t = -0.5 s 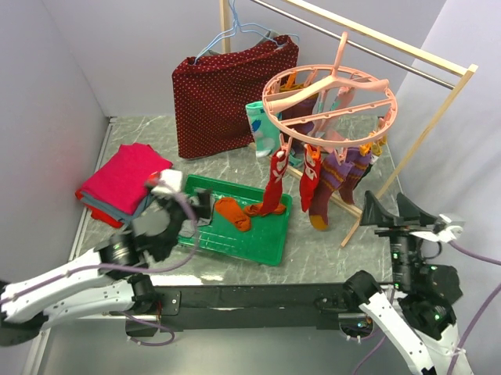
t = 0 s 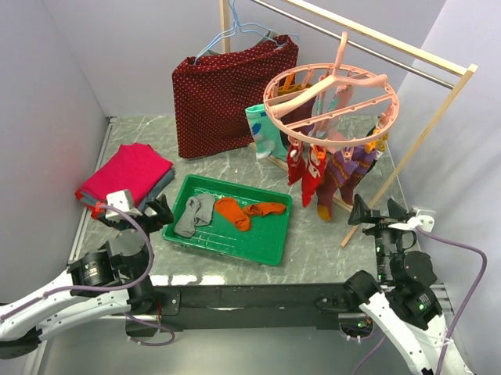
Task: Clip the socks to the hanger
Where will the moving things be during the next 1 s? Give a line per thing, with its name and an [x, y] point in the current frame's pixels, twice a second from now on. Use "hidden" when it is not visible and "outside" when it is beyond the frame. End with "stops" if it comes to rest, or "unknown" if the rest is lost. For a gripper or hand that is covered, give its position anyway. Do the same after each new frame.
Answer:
red patterned sock: [295, 163] [292, 176] [294, 166]

